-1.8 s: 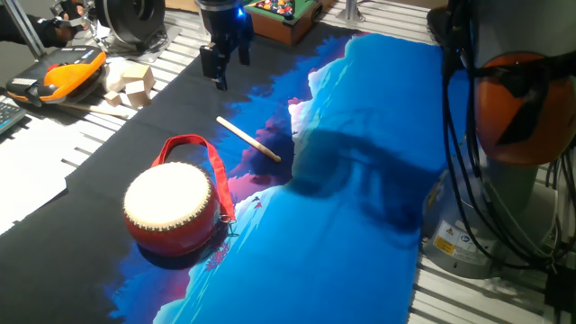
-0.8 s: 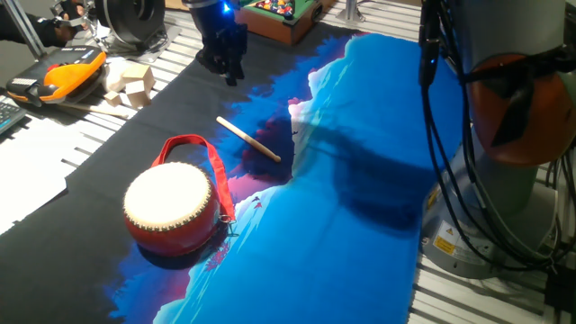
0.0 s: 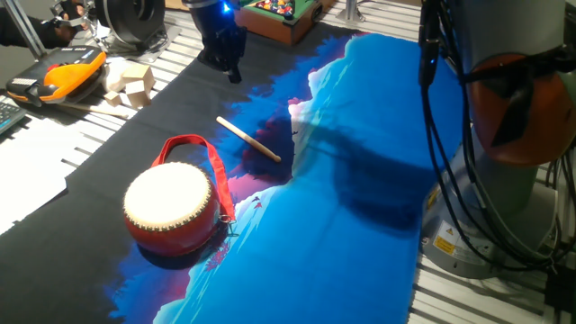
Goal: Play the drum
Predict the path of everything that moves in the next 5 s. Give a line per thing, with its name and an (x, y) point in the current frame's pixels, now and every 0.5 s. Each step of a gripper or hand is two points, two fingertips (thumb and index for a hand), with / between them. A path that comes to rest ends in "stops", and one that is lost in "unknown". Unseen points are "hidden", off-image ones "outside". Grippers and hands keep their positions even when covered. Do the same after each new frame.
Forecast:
human hand: (75, 29)/(82, 11) (71, 26)/(80, 8) (61, 18)/(68, 6) outside outside outside outside outside outside outside (54, 12)/(59, 4)
gripper: (236, 79)/(236, 79) (236, 79)/(236, 79) (235, 79)/(235, 79) (236, 79)/(236, 79) (235, 79)/(235, 79) (236, 79)/(236, 79) (231, 76)/(233, 75) (221, 83)/(230, 78) (219, 89)/(229, 84) (218, 98)/(227, 93) (219, 105)/(228, 100)

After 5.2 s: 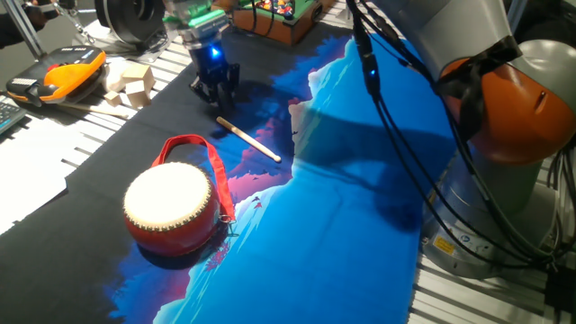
wooden drumstick: (248, 140) (248, 140) (248, 140) (248, 140) (248, 140) (248, 140) (249, 140) (249, 139) (248, 131) (241, 121) (230, 117)
human hand: (54, 12)/(59, 4) (56, 17)/(62, 6) (56, 18)/(62, 7) (58, 20)/(64, 9) (59, 22)/(66, 11) (61, 24)/(67, 13) (61, 24)/(66, 15) (61, 24)/(66, 15) (57, 18)/(62, 9) outside outside
gripper: (221, 109)/(230, 104) (221, 117)/(235, 109) (219, 119)/(234, 110) (220, 122)/(234, 113) (221, 125)/(235, 116) (223, 128)/(237, 119) (226, 127)/(235, 122) (227, 126)/(232, 123) (226, 120)/(230, 117) (223, 110)/(228, 107) (217, 101)/(223, 100)

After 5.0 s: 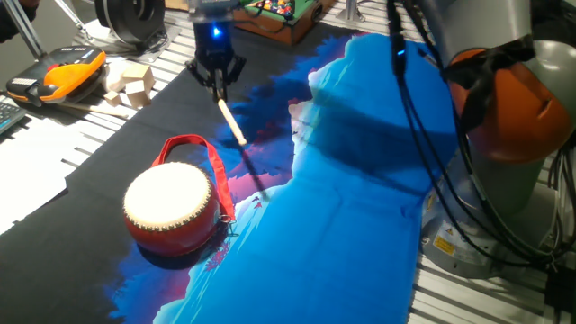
wooden drumstick: (230, 117) (226, 104) (231, 105) (237, 106) (220, 109) (191, 113) (178, 125) (172, 140) (173, 151) (173, 141) (174, 151)
gripper: (217, 101)/(223, 100) (214, 85)/(221, 85) (214, 83)/(221, 81) (215, 83)/(221, 80) (212, 82)/(218, 80) (184, 89)/(191, 88) (169, 103)/(176, 103) (168, 114)/(175, 113) (168, 121)/(175, 120) (168, 120)/(175, 120) (167, 127)/(174, 126)

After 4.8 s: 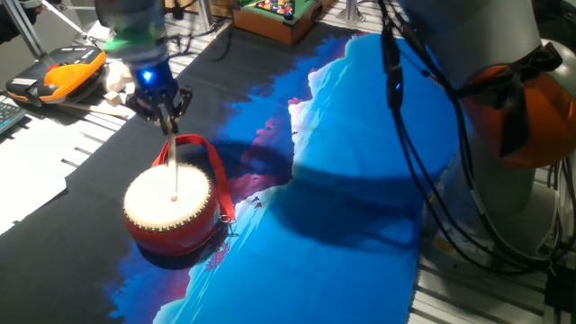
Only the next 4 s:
wooden drumstick: (172, 158) (176, 140) (196, 132) (209, 126) (221, 119) (236, 141) (251, 155) (256, 153) (256, 153)
gripper: (168, 129)/(175, 128) (170, 118)/(177, 116) (176, 114)/(182, 111) (194, 105)/(199, 102) (197, 102)/(202, 99) (195, 102)/(205, 96) (197, 95)/(212, 85) (213, 73)/(216, 71) (221, 70)/(221, 70)

